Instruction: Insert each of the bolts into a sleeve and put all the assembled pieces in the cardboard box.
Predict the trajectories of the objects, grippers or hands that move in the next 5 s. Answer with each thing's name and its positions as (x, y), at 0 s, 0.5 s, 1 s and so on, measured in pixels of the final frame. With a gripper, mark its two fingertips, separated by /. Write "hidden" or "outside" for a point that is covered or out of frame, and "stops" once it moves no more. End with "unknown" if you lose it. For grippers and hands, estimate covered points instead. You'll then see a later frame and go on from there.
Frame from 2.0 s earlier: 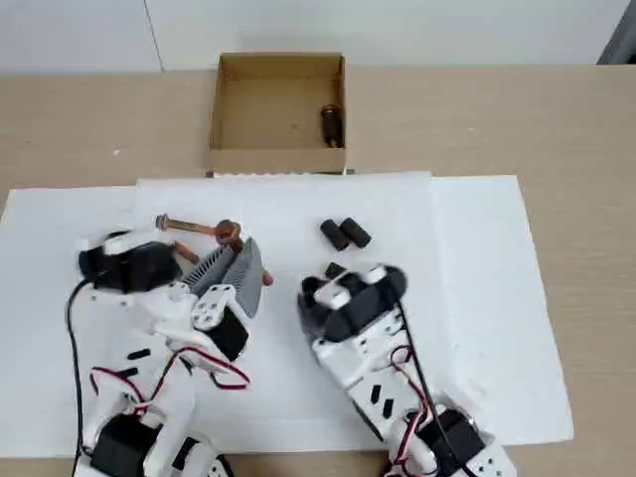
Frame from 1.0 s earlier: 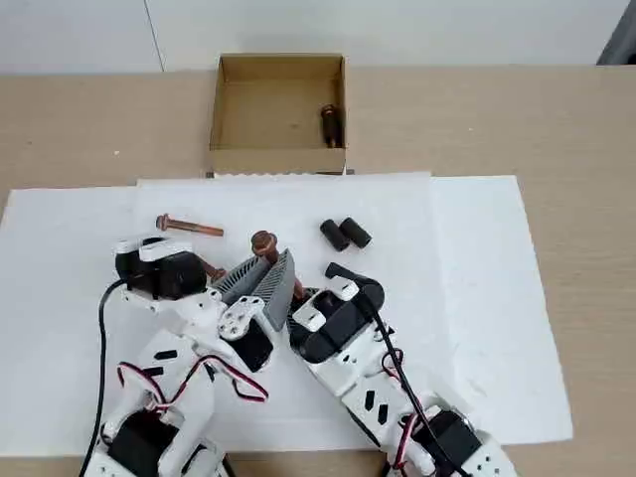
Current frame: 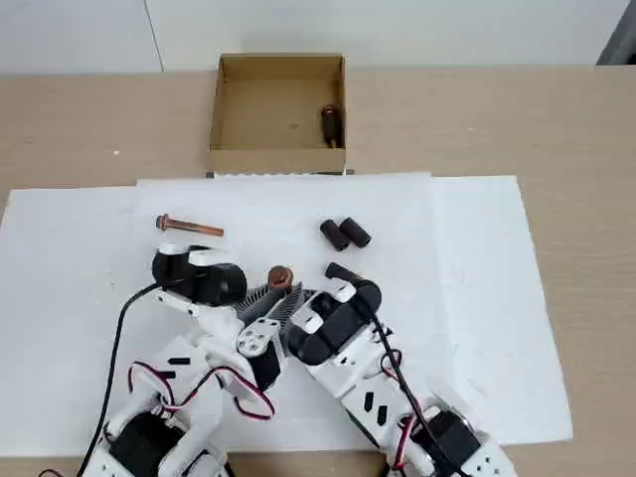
copper bolt: (294, 300) (297, 309) (304, 308) (317, 309) (356, 290) (370, 272) (355, 198) (322, 137) hidden hidden hidden
black sleeve: hidden (299, 310) (303, 306) hidden hidden (370, 274) (356, 199) (322, 138) hidden hidden hidden
left gripper: (281, 283)/(301, 283) (280, 292)/(301, 296) (279, 290)/(302, 303) (253, 280)/(284, 306) (204, 266)/(217, 269) (180, 270)/(191, 271) (186, 274)/(197, 275) (189, 278)/(200, 278) stops
right gripper: (291, 304)/(310, 290) (287, 306)/(306, 293) (293, 304)/(312, 290) (301, 303)/(322, 289) (339, 288)/(361, 279) (352, 270)/(377, 264) (340, 196)/(365, 189) (307, 134)/(328, 124) (296, 114)/(315, 103) (295, 111)/(313, 100) (294, 111)/(317, 97)

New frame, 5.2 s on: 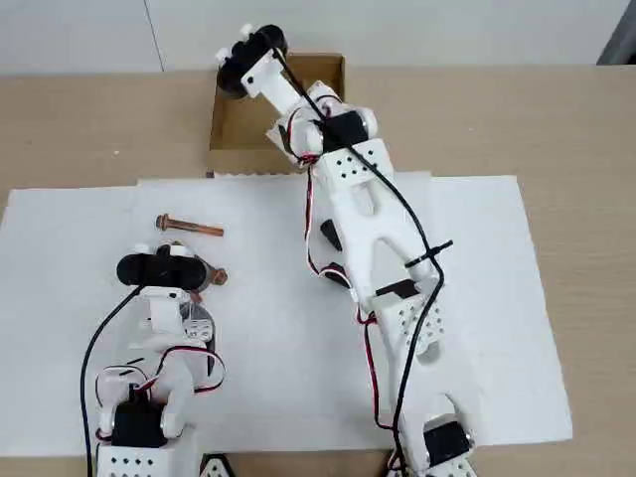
black sleeve: hidden hidden (356, 233) (356, 233) (356, 234) (356, 235) (360, 224) (372, 219) (405, 261) (439, 303) (446, 311)
left gripper: (189, 278)/(200, 279) (189, 278)/(200, 279) (189, 278)/(200, 279) (189, 278)/(200, 279) (189, 278)/(200, 279) (189, 278)/(200, 279) (189, 278)/(200, 279) (187, 277)/(198, 278) (176, 270)/(188, 270) (165, 263)/(178, 263) (163, 266)/(175, 267)
right gripper: (293, 111)/(320, 96) (297, 127)/(324, 111) (315, 179)/(340, 165) (336, 226)/(360, 211) (343, 238)/(366, 224) (344, 238)/(364, 226) (349, 228)/(367, 217) (361, 223)/(381, 212) (394, 262)/(415, 254) (428, 301)/(449, 297) (435, 309)/(457, 305)

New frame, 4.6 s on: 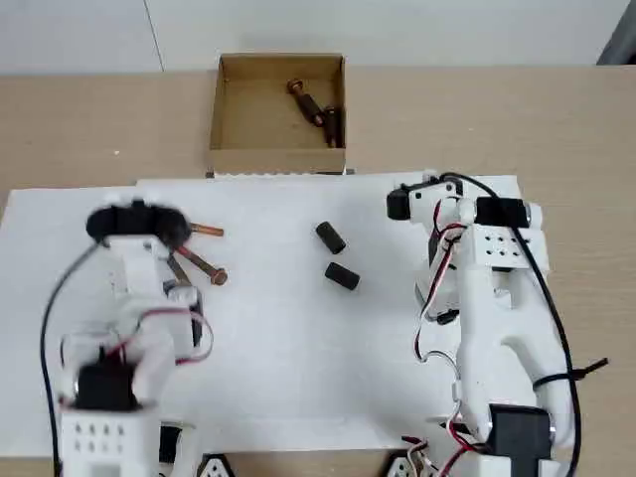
copper bolt: (179, 274) (179, 274) (179, 274) (179, 274) (179, 274) (177, 276) (175, 267) (212, 227) (240, 209) (240, 232) (240, 255)
left gripper: (163, 261)/(176, 261) (162, 267)/(174, 268) (162, 272)/(173, 275) (157, 270)/(177, 266) (152, 268)/(182, 256) (162, 274)/(180, 267) (164, 262)/(179, 257) (202, 215)/(217, 212) (230, 191)/(246, 190) (228, 215)/(245, 212) (226, 240)/(244, 234)
right gripper: (434, 309)/(456, 305) (435, 309)/(457, 305) (435, 308)/(457, 304) (435, 308)/(457, 304) (435, 308)/(457, 304) (435, 308)/(457, 304) (439, 297)/(461, 292) (445, 295)/(467, 290) (433, 296)/(455, 290) (394, 296)/(416, 288) (356, 296)/(378, 286)

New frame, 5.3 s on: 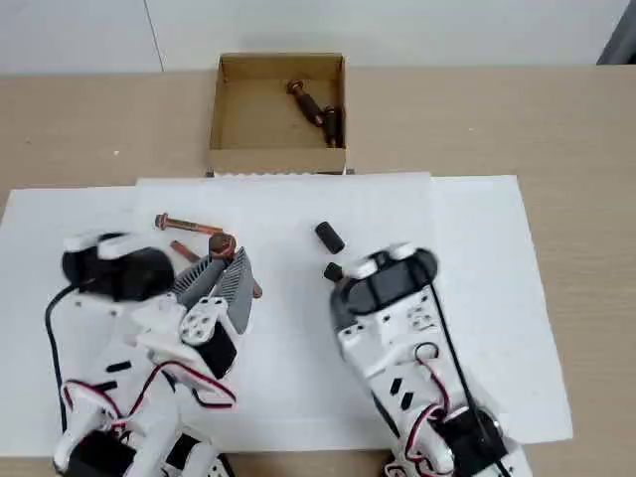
copper bolt: (240, 268) (255, 283) (262, 290) (267, 288) (277, 302) (287, 323) (292, 329) (301, 325) (338, 299) (359, 284) (353, 197)
black sleeve: (346, 292) (309, 312) (293, 322) (292, 323) hidden hidden (292, 327) hidden hidden (358, 285) (354, 199)
left gripper: (225, 254)/(243, 247) (239, 269)/(259, 262) (246, 275)/(266, 268) (251, 271)/(272, 266) (261, 283)/(283, 281) (269, 301)/(295, 305) (259, 295)/(302, 307) (242, 286)/(282, 300) (200, 272)/(211, 275) (210, 275)/(221, 278) (213, 282)/(224, 285)
right gripper: (333, 296)/(355, 285) (292, 319)/(316, 304) (274, 326)/(301, 309) (274, 325)/(301, 306) (275, 325)/(301, 307) (277, 325)/(301, 309) (279, 326)/(303, 310) (286, 322)/(309, 307) (321, 299)/(344, 287) (340, 287)/(364, 278) (336, 204)/(364, 194)

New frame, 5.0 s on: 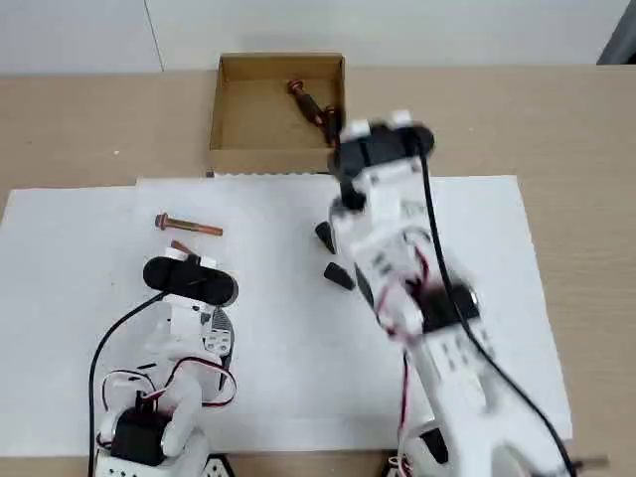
copper bolt: (353, 197) hidden hidden hidden hidden (309, 130) (309, 130) hidden hidden (309, 130) (309, 130)
black sleeve: (354, 199) hidden hidden hidden hidden hidden (311, 133) hidden hidden hidden hidden
right gripper: (336, 204)/(364, 194) (313, 140)/(336, 130) (301, 129)/(321, 119) (297, 132)/(320, 118) (299, 135)/(325, 121) (304, 148)/(331, 137) (315, 187)/(341, 175) (317, 209)/(342, 196) (315, 223)/(340, 210) (313, 237)/(338, 224) (315, 242)/(336, 230)

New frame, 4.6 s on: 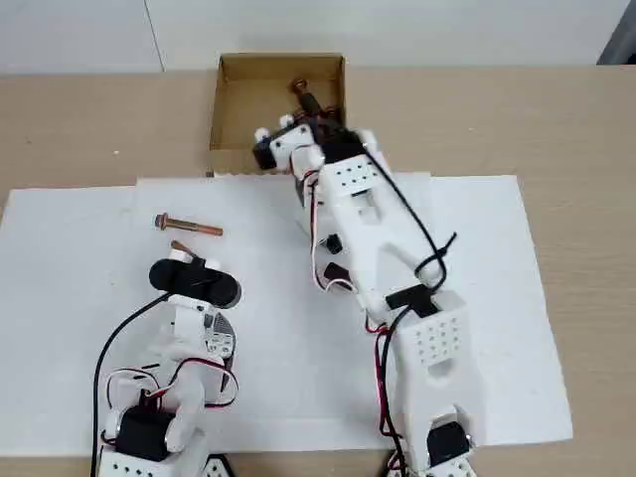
black sleeve: (329, 238) (328, 239) (332, 222) (361, 236) (405, 282) (440, 319) hidden hidden hidden hidden hidden
left gripper: (215, 286)/(226, 289) (215, 286)/(226, 289) (215, 286)/(226, 289) (207, 270)/(220, 272) (193, 242)/(212, 243) (184, 218)/(205, 216) (166, 216)/(186, 205) (156, 224)/(175, 207) (161, 231)/(180, 211) (165, 234)/(183, 213) (163, 234)/(176, 216)
right gripper: (313, 240)/(338, 227) (315, 242)/(336, 231) (321, 226)/(340, 215) (350, 238)/(371, 230) (394, 282)/(415, 276) (434, 312)/(456, 309) (463, 301)/(485, 303) (476, 297)/(497, 301) (476, 291)/(498, 295) stops

